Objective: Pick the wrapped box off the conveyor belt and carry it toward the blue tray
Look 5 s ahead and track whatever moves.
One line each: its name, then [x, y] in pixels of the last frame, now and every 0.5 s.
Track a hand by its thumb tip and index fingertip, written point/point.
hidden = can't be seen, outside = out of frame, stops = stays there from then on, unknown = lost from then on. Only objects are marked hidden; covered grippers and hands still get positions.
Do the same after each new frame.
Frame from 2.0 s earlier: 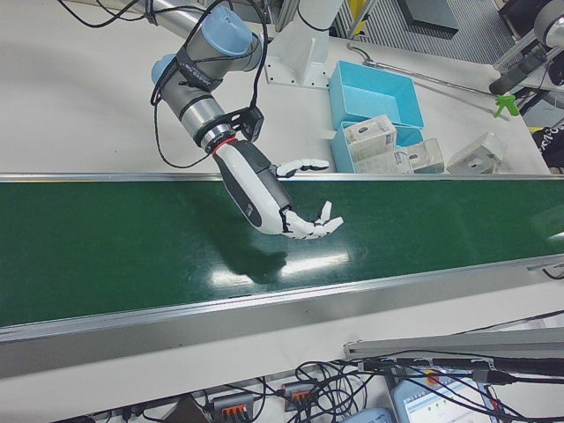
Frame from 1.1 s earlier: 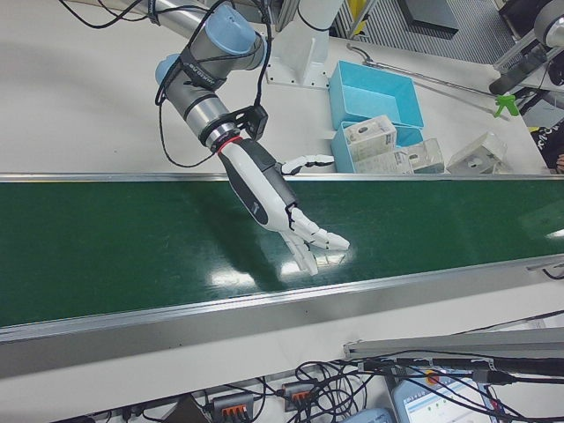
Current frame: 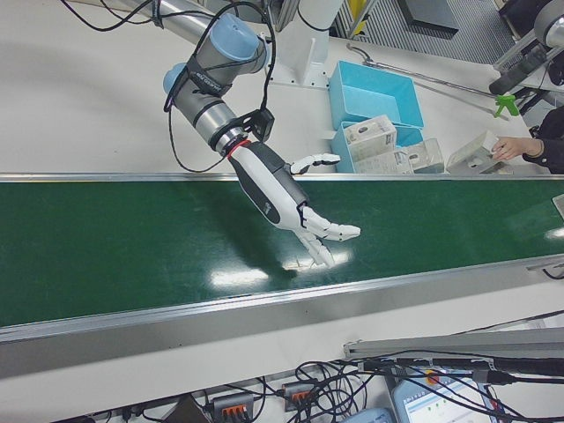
plastic-wrapped white box: [562, 196] [562, 196] [562, 197] [562, 197] [562, 198] [562, 198] [557, 199] [551, 199] [544, 200] [537, 200] [530, 200]
plastic-wrapped white box: [476, 156] [489, 139] hidden hidden hidden hidden hidden hidden hidden hidden hidden
white five-fingered robot hand: [340, 159]/[360, 231] [341, 159]/[365, 228] [336, 157]/[360, 234] [331, 153]/[353, 243] [330, 159]/[352, 247] [331, 161]/[352, 242] [333, 161]/[354, 237] [335, 161]/[356, 234] [336, 161]/[357, 234] [338, 163]/[359, 234] [341, 165]/[362, 234]
human hand: [493, 158]/[492, 149] [504, 150]/[499, 153] outside outside outside outside outside outside outside outside outside

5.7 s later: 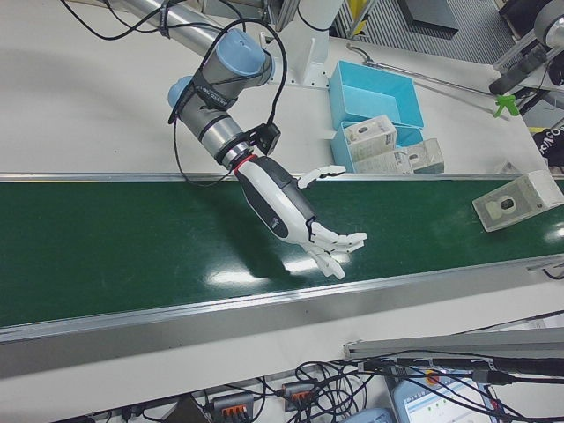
plastic-wrapped white box: [519, 201] [511, 201] [503, 202] [495, 202] [486, 202] [477, 202] [468, 203] [459, 203] [449, 203] [439, 204] [429, 204]
white five-fingered robot hand: [345, 169]/[366, 235] [346, 170]/[366, 235] [346, 170]/[367, 234] [342, 161]/[366, 235] [340, 157]/[364, 237] [342, 163]/[363, 240] [343, 167]/[362, 240] stops

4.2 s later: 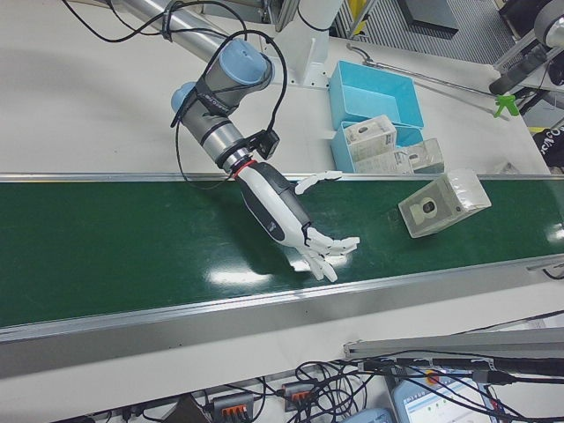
plastic-wrapped white box: [444, 204] [434, 204] [425, 204] [414, 204] [402, 204] [391, 204] [382, 202] [377, 195] [372, 188] [379, 169] [407, 127]
white five-fingered robot hand: [341, 174]/[359, 240] [343, 172]/[360, 239] [345, 171]/[362, 239] [346, 170]/[366, 234] [347, 169]/[368, 232] [347, 165]/[369, 236] [346, 163]/[370, 234] [346, 163]/[373, 222] [345, 163]/[376, 210] [357, 148]/[389, 189] [392, 106]/[420, 151]

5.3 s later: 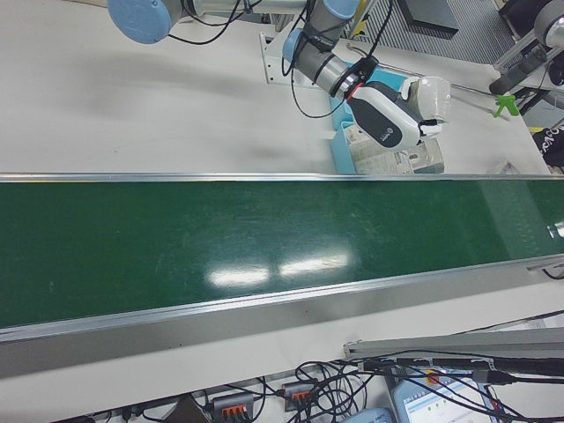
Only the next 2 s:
plastic-wrapped white box: [426, 100] [433, 110] [439, 111] [445, 108] [420, 120]
white five-fingered robot hand: [415, 78]/[440, 126] [423, 90]/[447, 132] [431, 93]/[454, 133] [438, 88]/[459, 129] [422, 77]/[463, 136]

